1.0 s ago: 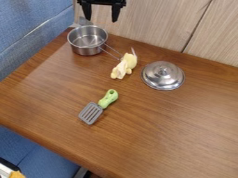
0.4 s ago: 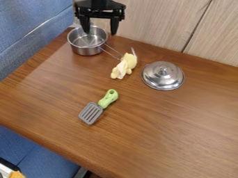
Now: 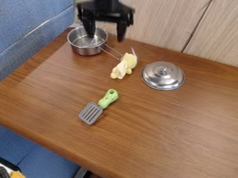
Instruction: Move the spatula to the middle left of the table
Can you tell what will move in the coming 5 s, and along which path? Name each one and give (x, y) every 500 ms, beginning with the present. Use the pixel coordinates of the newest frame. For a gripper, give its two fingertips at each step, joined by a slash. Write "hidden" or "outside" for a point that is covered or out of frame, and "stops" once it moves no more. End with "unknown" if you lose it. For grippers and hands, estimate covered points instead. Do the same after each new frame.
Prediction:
green-handled spatula: (98, 107) (98, 107) (98, 107) (92, 103) (87, 100) (81, 96) (61, 89) (38, 81) (25, 76) stops
black robot gripper: (91, 37)/(120, 42) (99, 74)/(129, 80) (94, 102)/(121, 110) (91, 97)/(115, 104) (89, 92)/(109, 98) (87, 86)/(103, 92) (67, 80)/(82, 84) (42, 73)/(58, 77) (28, 68)/(44, 71) (29, 65)/(49, 68) (30, 61)/(53, 65)

